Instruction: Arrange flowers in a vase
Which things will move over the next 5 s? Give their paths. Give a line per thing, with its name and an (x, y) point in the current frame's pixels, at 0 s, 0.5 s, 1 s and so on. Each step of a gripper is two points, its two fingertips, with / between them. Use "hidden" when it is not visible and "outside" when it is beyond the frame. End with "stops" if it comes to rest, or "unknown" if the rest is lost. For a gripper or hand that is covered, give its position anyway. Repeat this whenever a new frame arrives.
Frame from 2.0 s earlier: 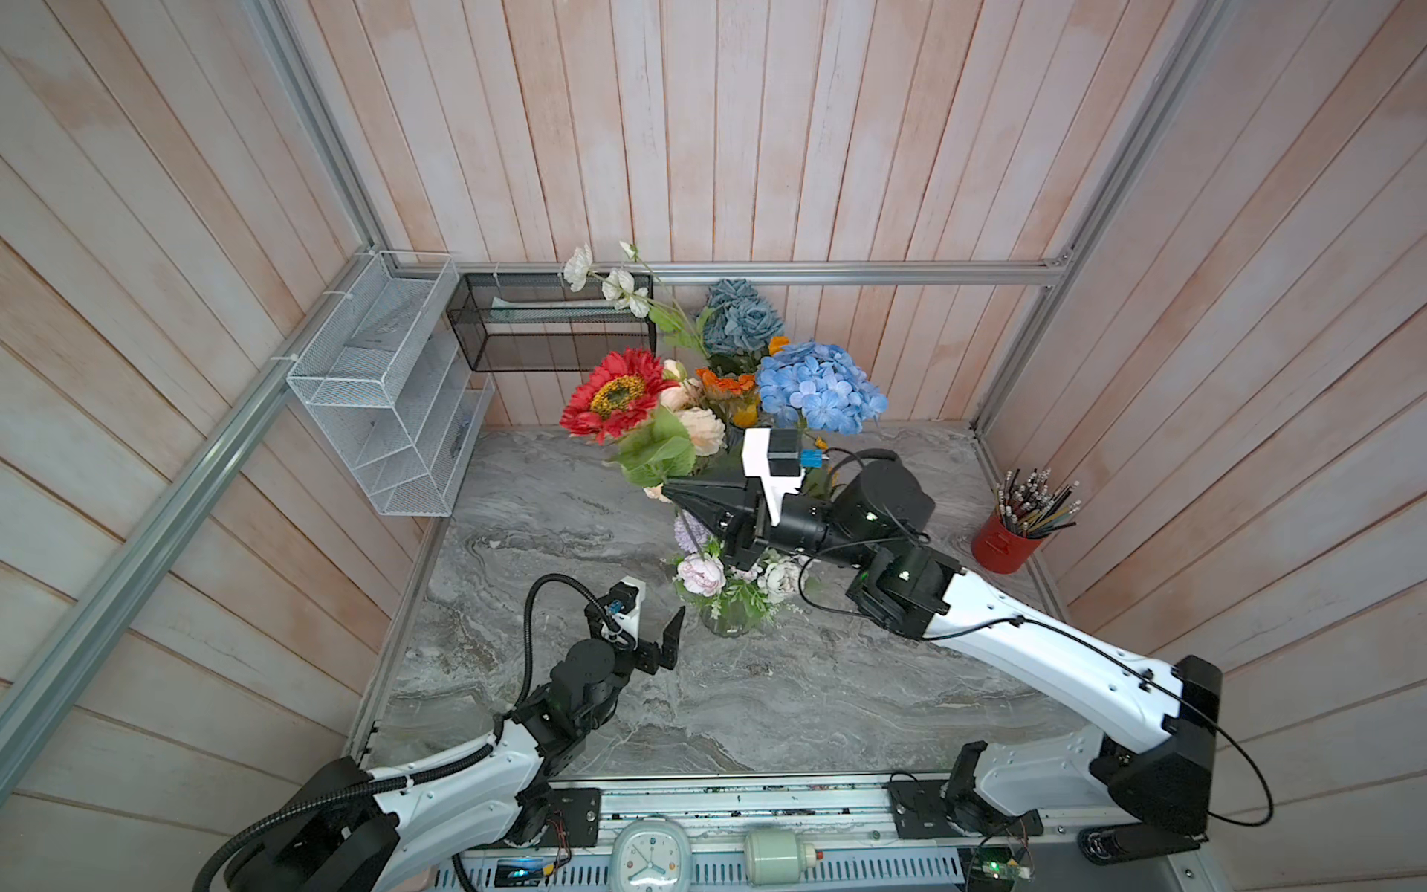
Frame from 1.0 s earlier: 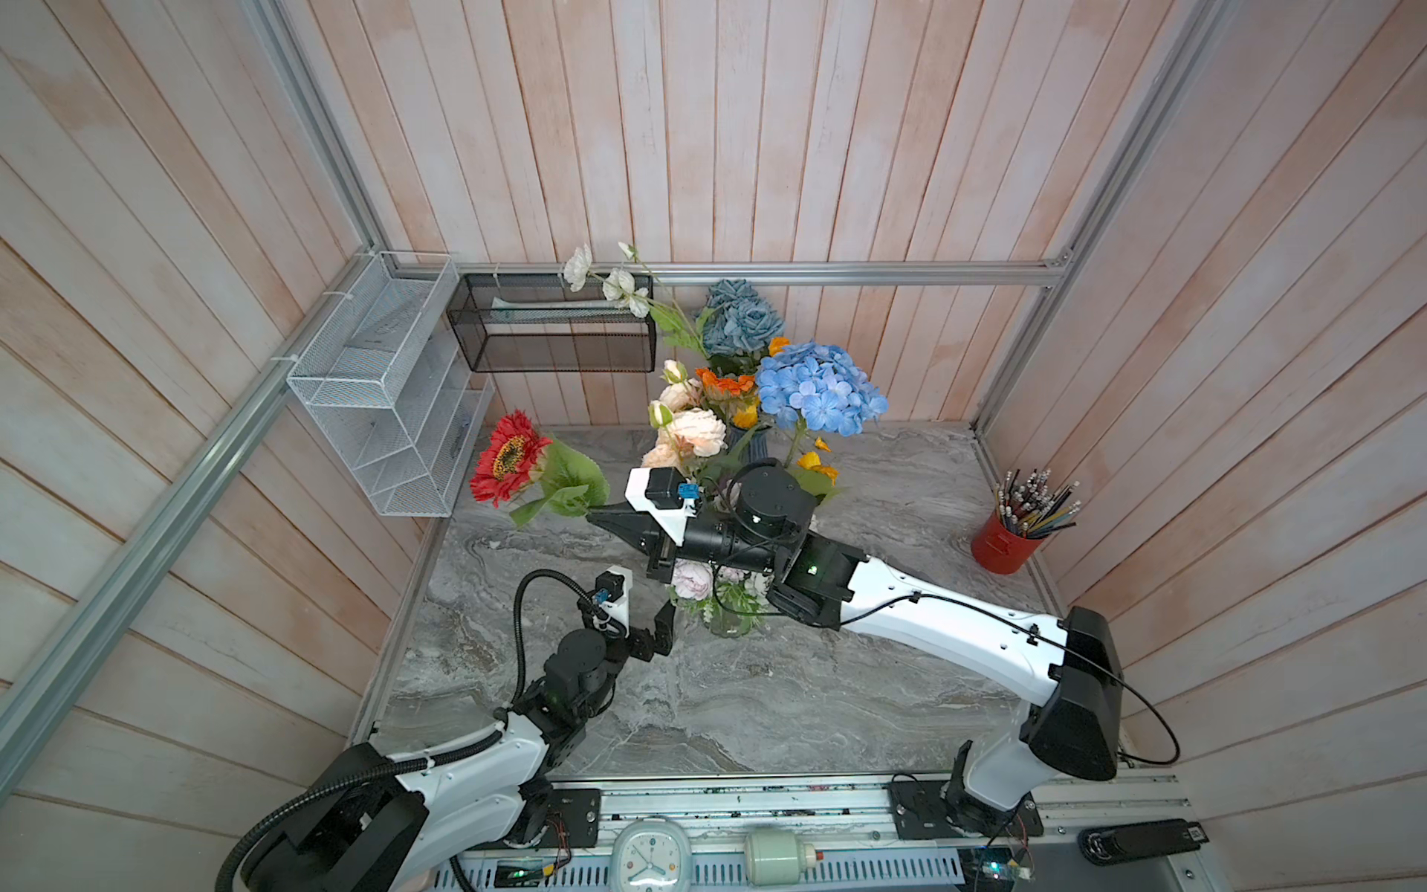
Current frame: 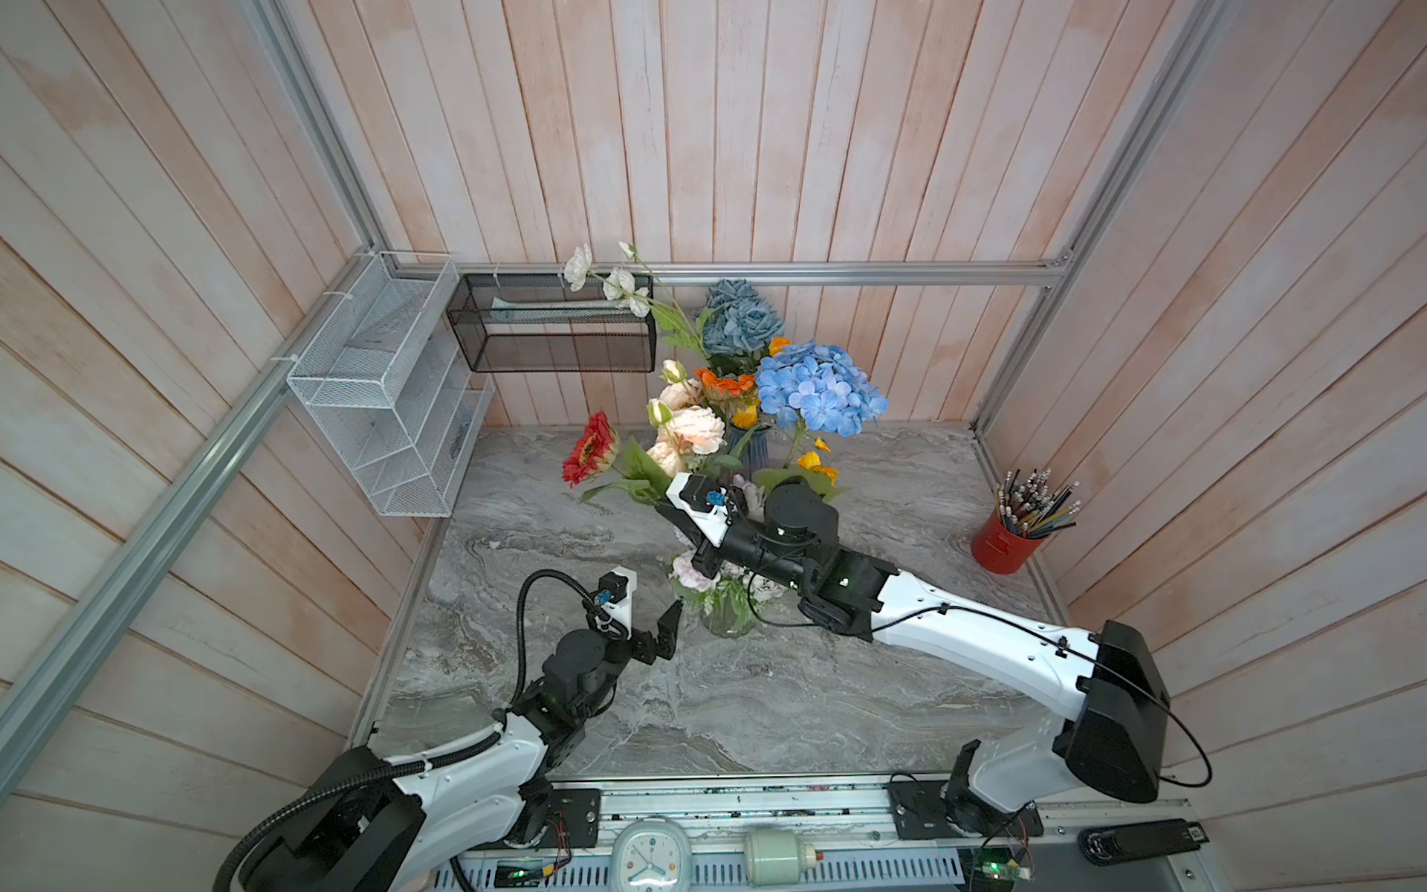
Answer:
red gerbera flower: (615, 464) (635, 464) (633, 468) (629, 477) (631, 475) (627, 482) (627, 484) (629, 484) (628, 490) stops
robot's left gripper: (629, 581)/(681, 599) (622, 551)/(676, 576) (617, 510)/(671, 540) (637, 502)/(663, 514) (644, 498)/(664, 506) (649, 507)/(662, 513) (659, 510)/(667, 513) (656, 513)/(657, 514) (660, 526)/(662, 527) stops
robot's right gripper: (657, 507)/(657, 506) (672, 512)/(672, 511) (670, 517)/(671, 516) (667, 525)/(667, 524) (666, 526)/(667, 526) (666, 527)/(667, 526) (674, 538)/(678, 531) (702, 522)/(709, 512) (702, 541)/(711, 528) (687, 641)/(694, 627) (741, 603)/(767, 584)

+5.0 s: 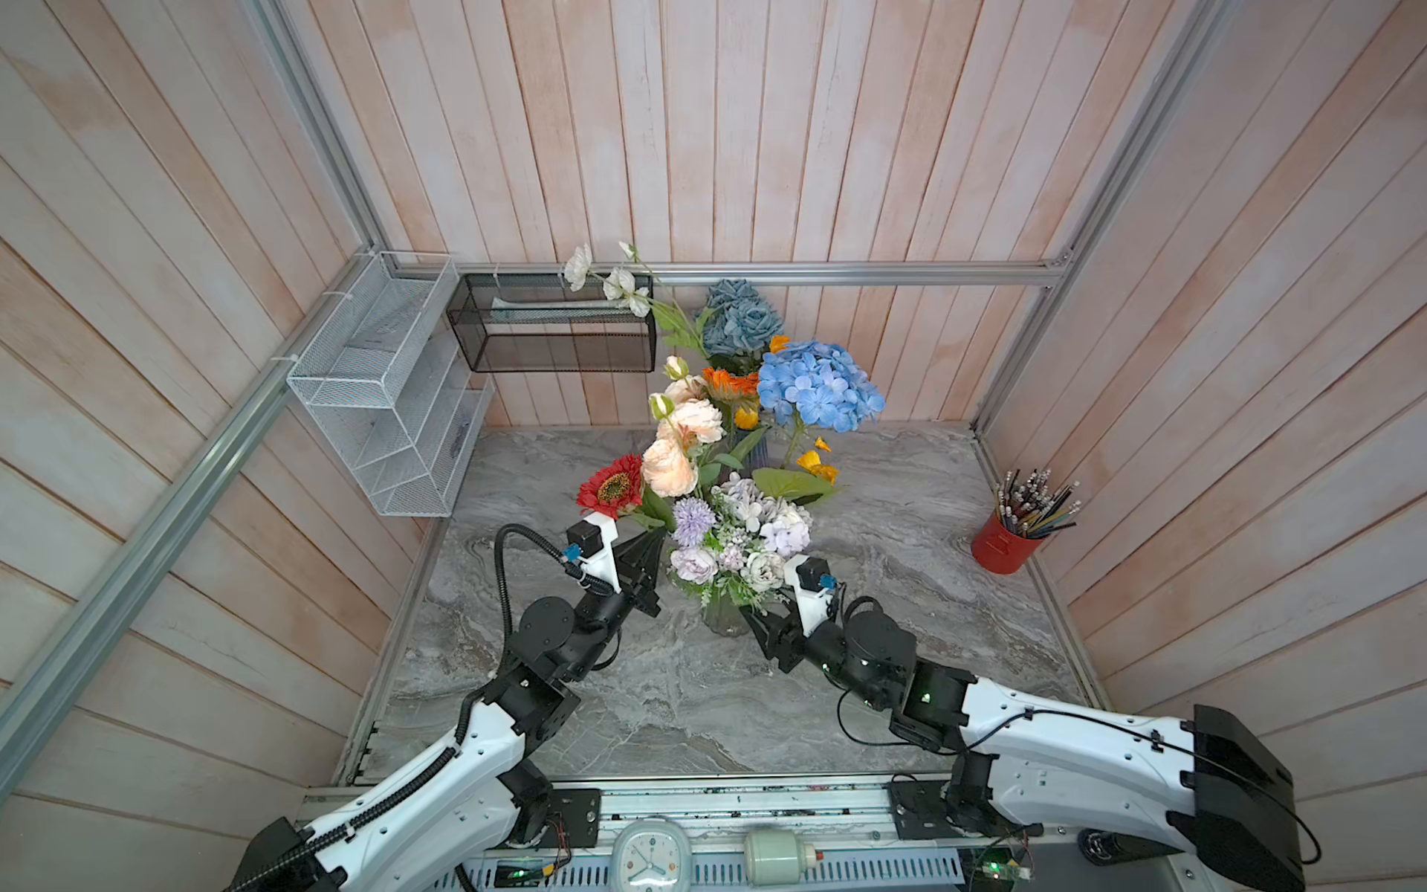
red gerbera flower: (629, 500) (629, 502) (625, 502) (628, 508) (633, 517) (638, 523) (643, 527) (649, 531) (655, 536) stops
robot's left gripper: (660, 528)/(664, 529) (661, 531)/(665, 532) (658, 531)/(662, 532) (660, 532)/(664, 534) (658, 532)/(667, 536) (673, 546)/(696, 557) (639, 561)/(688, 581) (652, 542)/(687, 555) (674, 538)/(689, 544) (681, 542)/(701, 552) (646, 567)/(685, 583)
robot's right gripper: (741, 603)/(767, 584) (722, 560)/(753, 536) (728, 539)/(744, 528) (742, 526)/(751, 519) (758, 528)/(768, 522) (760, 527)/(770, 521) (760, 527)/(770, 521) (760, 527)/(770, 521) (757, 529)/(767, 523) (753, 532)/(770, 521) (750, 555)/(774, 538)

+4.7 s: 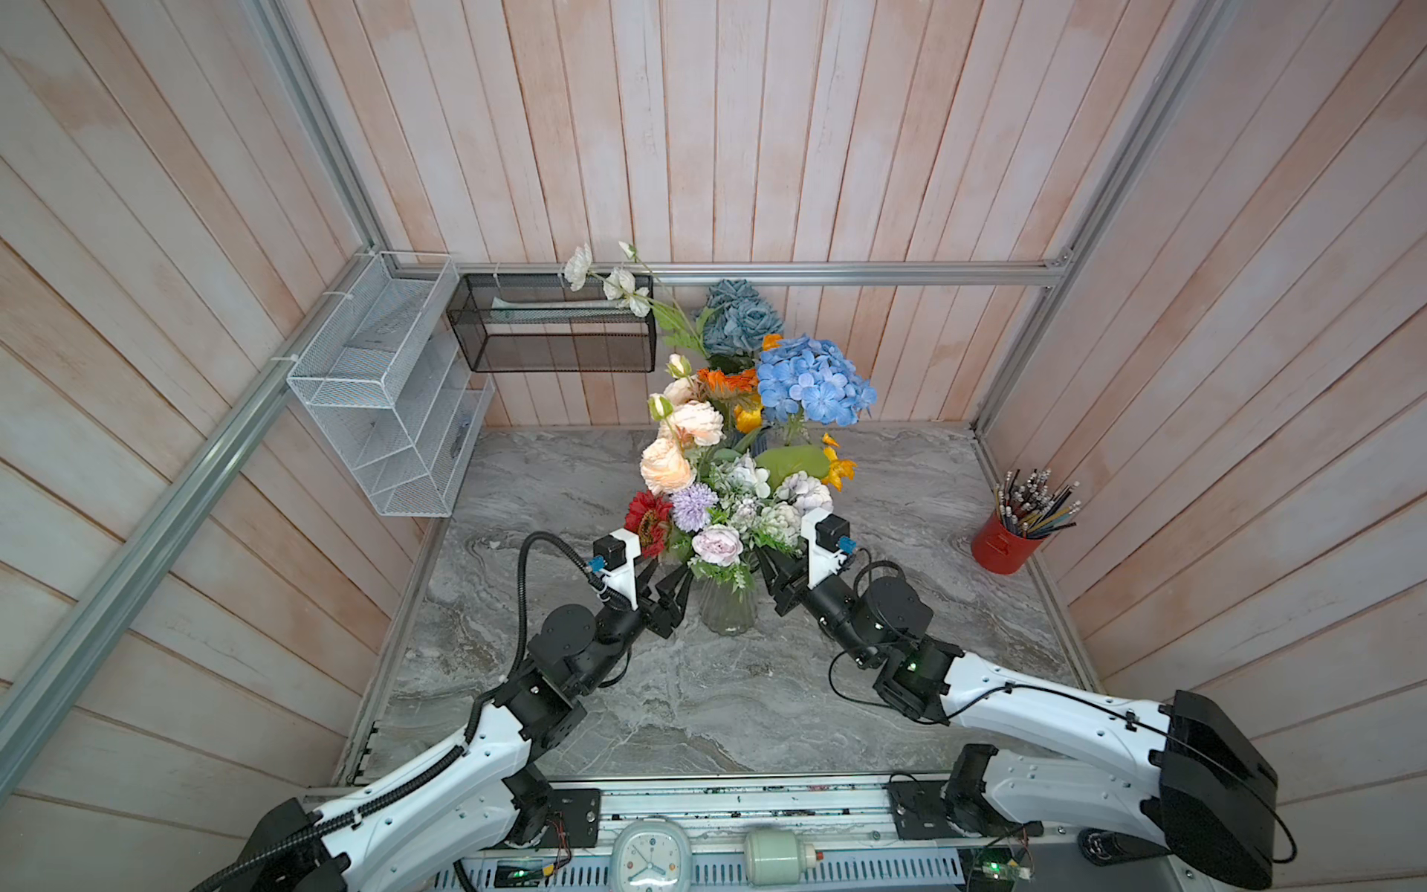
red gerbera flower: (658, 537) (660, 541) (662, 544) (671, 544) (668, 549) (665, 549) (663, 547) (674, 541) (693, 531) (713, 521) (757, 491)
clear glass vase with flowers: (727, 602) (727, 602) (727, 602) (727, 602) (727, 602) (727, 602) (726, 601) (737, 599) (757, 596) (777, 594) (820, 578)
robot's left gripper: (665, 547)/(695, 561) (640, 567)/(679, 582) (649, 542)/(680, 554) (664, 536)/(695, 549) (629, 564)/(680, 584) (612, 577)/(663, 586) (616, 574)/(667, 582) stops
robot's right gripper: (752, 535)/(771, 523) (751, 577)/(783, 552) (745, 600)/(785, 566) (755, 618)/(793, 583) (743, 623)/(782, 584) (729, 601)/(768, 562) (713, 587)/(752, 548) (708, 572)/(749, 539) (713, 562)/(739, 541) (740, 568)/(768, 546) (809, 538)/(842, 524)

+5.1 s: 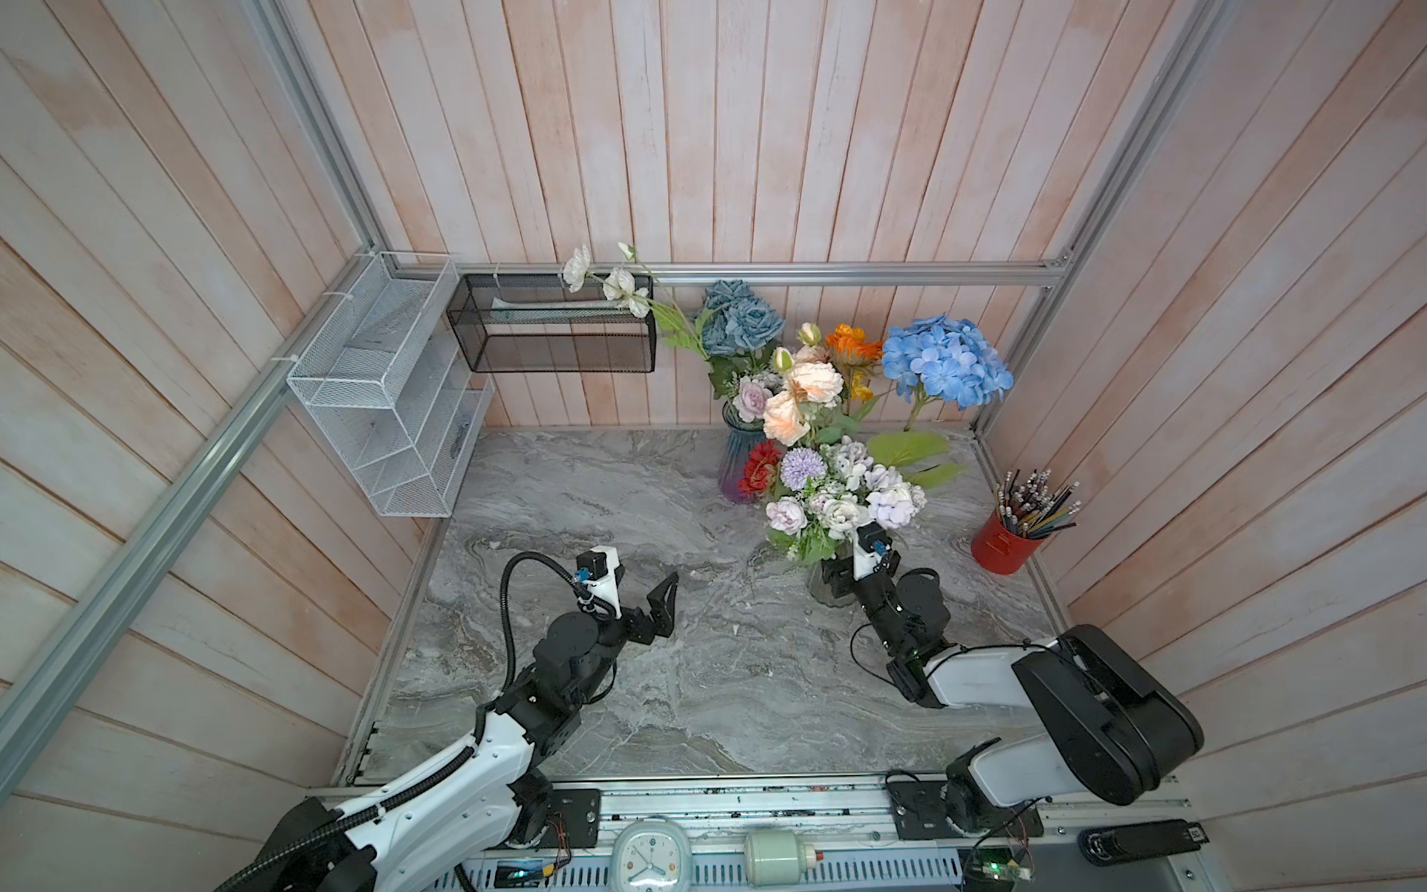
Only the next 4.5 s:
red gerbera flower: (769, 482) (805, 437) stops
clear glass vase with flowers: (832, 573) (856, 533) (849, 535) (837, 539) stops
robot's left gripper: (624, 567)/(675, 575) (622, 563)/(674, 571) (623, 565)/(675, 573) (621, 564)/(674, 572) (619, 561)/(671, 570) (584, 548)/(638, 548) (531, 539)/(590, 530) (517, 541)/(573, 533) stops
robot's right gripper: (819, 532)/(852, 520) (845, 492)/(878, 485) (836, 494)/(879, 483) (827, 501)/(877, 486) (823, 521)/(870, 512) (836, 561)/(883, 557) (908, 552)/(963, 564) (891, 549)/(944, 552) (890, 537)/(943, 534) (906, 539)/(960, 543)

